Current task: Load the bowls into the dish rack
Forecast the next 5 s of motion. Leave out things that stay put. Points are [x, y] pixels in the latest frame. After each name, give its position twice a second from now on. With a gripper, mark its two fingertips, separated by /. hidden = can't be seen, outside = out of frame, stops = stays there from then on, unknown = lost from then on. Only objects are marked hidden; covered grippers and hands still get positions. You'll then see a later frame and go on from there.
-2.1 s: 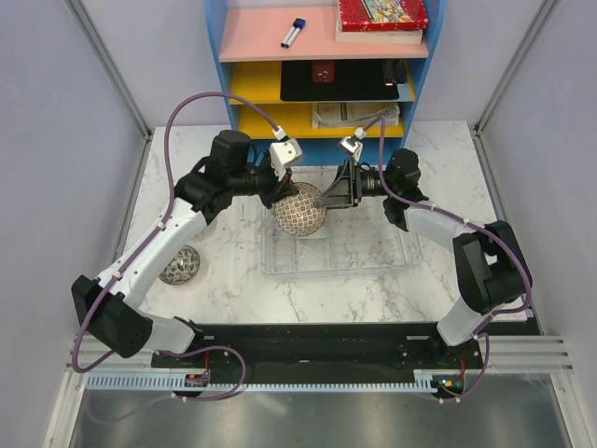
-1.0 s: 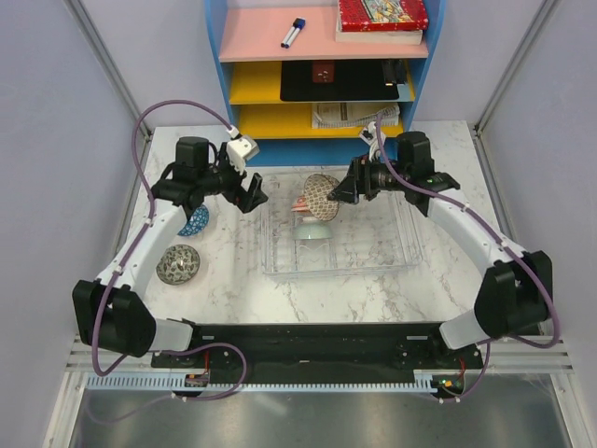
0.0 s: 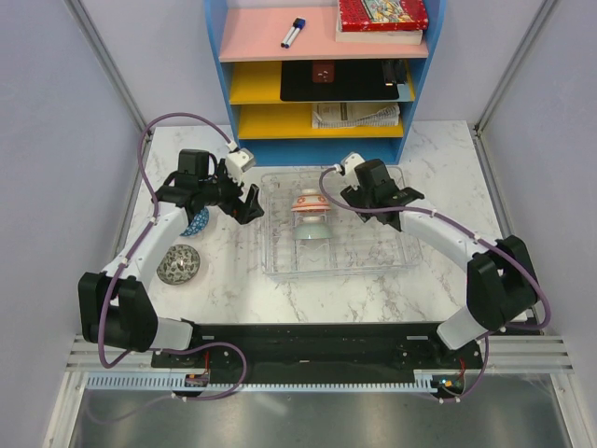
bowl with blue inside and red-white outside: [188, 218] [188, 218] [188, 218] [188, 218] [188, 218] [188, 218] [188, 218] [188, 218] [188, 218] [188, 213] [209, 197]
robot's left gripper: [244, 194]/[263, 212] [243, 195]/[263, 213] [242, 195]/[262, 213] [240, 195]/[260, 213] [239, 194]/[259, 212] [217, 193]/[241, 207] [184, 199]/[212, 206] [166, 209]/[195, 211] [159, 216]/[186, 218] [175, 213]/[175, 213] [191, 188]/[191, 188]
robot's right gripper: [365, 206]/[385, 190] [368, 207]/[385, 190] [370, 208]/[384, 190] [362, 219]/[379, 195] [352, 220]/[371, 196] [379, 206]/[402, 184] [386, 208]/[407, 186] [386, 208]/[407, 186] [371, 189]/[398, 165] [357, 201]/[381, 176] [326, 194]/[345, 171]

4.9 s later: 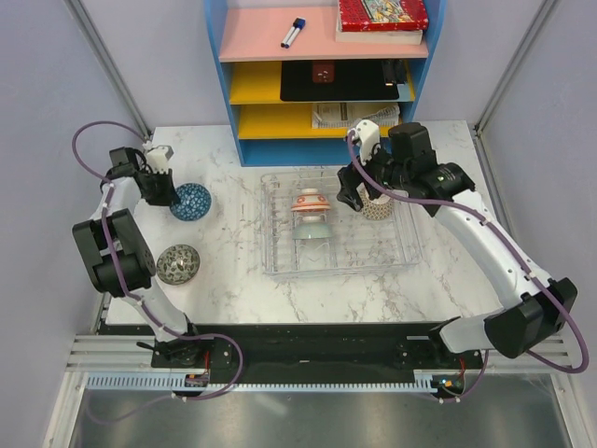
bowl with blue inside and red-white outside: [190, 202] [249, 191] [277, 206] [284, 208] [289, 208] [292, 208] [291, 208] [303, 202] [343, 199] hidden [384, 219]
robot's left gripper: [180, 201]/[180, 201] [258, 180]/[258, 180] [281, 190]/[281, 190] [285, 189]/[285, 189] [290, 187]/[290, 187] [292, 187]/[292, 187] [291, 188]/[291, 188] [280, 170]/[295, 199] [247, 185]/[266, 206] [250, 189]/[268, 208] [249, 186]/[269, 202]
robot's right gripper: [338, 196]/[360, 173] [309, 198]/[322, 184] [305, 203]/[308, 201] [308, 197]/[307, 197] [307, 199]/[307, 200] [303, 207]/[302, 208] [302, 208]/[302, 208] [306, 211]/[308, 211] [341, 201]/[358, 192] [379, 212]/[401, 199] [377, 226]/[396, 210]

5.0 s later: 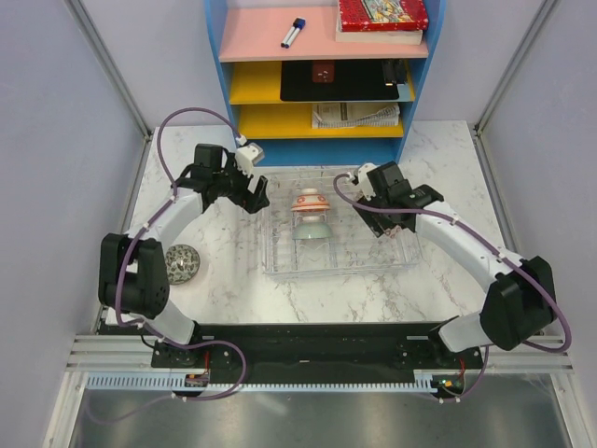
bowl with blue inside and red-white outside: [384, 219] [382, 227] [382, 231] [382, 238] [382, 242] [384, 243] [384, 241] [383, 241] [383, 244] [381, 251] [381, 257]
robot's left gripper: [249, 186]/[269, 202] [249, 182]/[269, 197] [251, 180]/[271, 196] [250, 179]/[270, 195] [250, 179]/[270, 195] [249, 180]/[270, 195] [253, 181]/[273, 197] [254, 175]/[274, 191] [250, 164]/[272, 180] [251, 161]/[273, 176] [247, 166]/[270, 181]
robot's right gripper: [377, 226]/[396, 210] [375, 234]/[393, 217] [377, 236]/[393, 217] [370, 246]/[389, 222] [361, 252]/[380, 228] [358, 254]/[377, 230] [361, 232]/[382, 212] [358, 232]/[380, 215] [358, 238]/[379, 221] [363, 247]/[384, 230] [363, 252]/[383, 236]

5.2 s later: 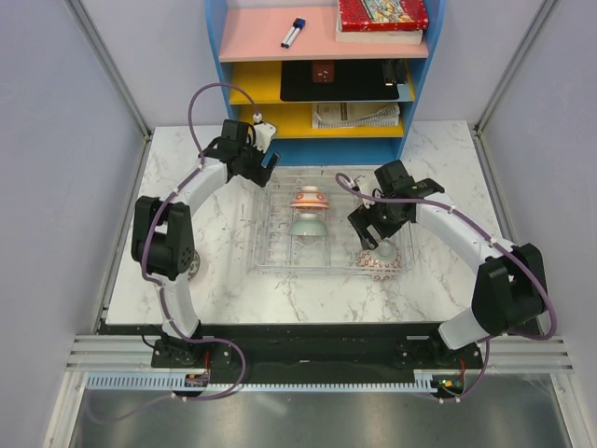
bowl with dark floral inside and pink outside: [178, 264] [178, 264] [178, 264] [179, 264] [184, 254] [213, 211] [285, 188] [304, 196] [305, 196] [308, 195] [311, 196]
robot's left gripper: [245, 163]/[268, 177] [197, 160]/[226, 171] [145, 251]/[177, 252] [151, 272]/[178, 273] [170, 259]/[170, 259] [204, 184]/[204, 184] [286, 178]/[286, 178] [303, 181]/[303, 181] [304, 180]/[304, 180] [305, 179]/[305, 179] [313, 181]/[313, 181]
robot's right gripper: [364, 247]/[384, 230] [363, 217]/[385, 195] [361, 216]/[383, 191] [361, 218]/[382, 193] [357, 221]/[377, 197] [331, 211]/[348, 193] [314, 201]/[324, 189] [315, 200]/[327, 192] [321, 197]/[325, 195] [322, 191]/[323, 190] [321, 192]/[321, 192]

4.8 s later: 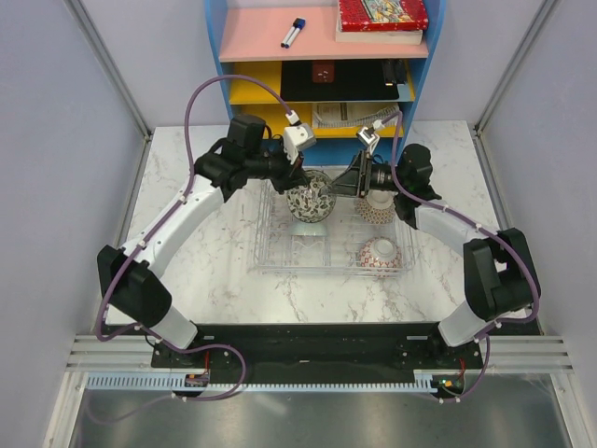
bowl with dark floral inside and pink outside: [311, 196] [312, 197] [313, 197] [313, 197] [315, 202] [341, 199] [354, 213] hidden hidden hidden hidden
robot's left gripper: [310, 180]/[310, 180] [312, 180]/[312, 180] [312, 181]/[312, 181] [312, 178]/[312, 178] [305, 164]/[319, 191] [238, 172]/[259, 189] [224, 196]/[246, 209] stops
robot's right gripper: [321, 191]/[322, 191] [321, 197]/[322, 196] [324, 201]/[323, 198] [326, 199]/[324, 198] [325, 205]/[326, 203] [342, 205]/[355, 194] [350, 227]/[363, 207] [354, 229]/[366, 207] [352, 227]/[362, 205] [350, 231]/[357, 208] [348, 232]/[352, 209]

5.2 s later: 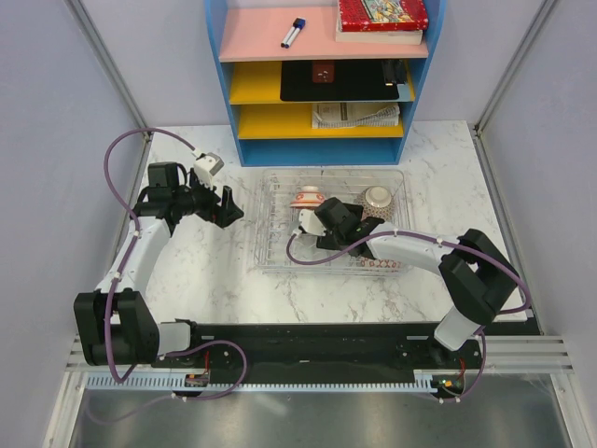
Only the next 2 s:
robot's right gripper: [347, 235]/[352, 209] [347, 245]/[352, 215] [344, 238]/[353, 206] [400, 182]/[430, 156] [404, 191]/[433, 168]

